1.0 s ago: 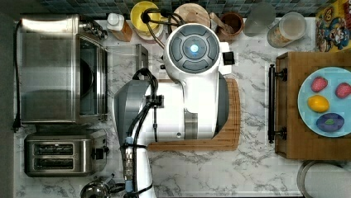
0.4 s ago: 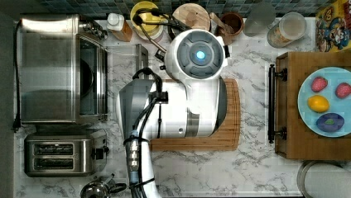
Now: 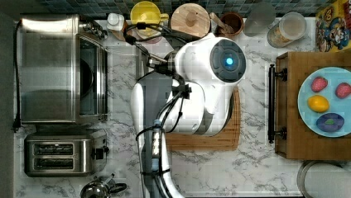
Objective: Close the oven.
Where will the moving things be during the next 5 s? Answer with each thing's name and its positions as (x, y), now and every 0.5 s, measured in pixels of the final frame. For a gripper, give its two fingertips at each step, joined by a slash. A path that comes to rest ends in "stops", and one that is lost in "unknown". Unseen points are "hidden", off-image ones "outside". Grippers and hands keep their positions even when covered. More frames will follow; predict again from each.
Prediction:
gripper: (166, 67)/(160, 66) (159, 68)/(154, 67) (163, 75)/(159, 75) (163, 90)/(159, 90) (152, 90)/(149, 90) (158, 80)/(154, 80) (150, 83)/(147, 82) (149, 84)/(146, 83) (149, 83)/(146, 83) (146, 83)/(143, 83) (131, 79)/(127, 80)

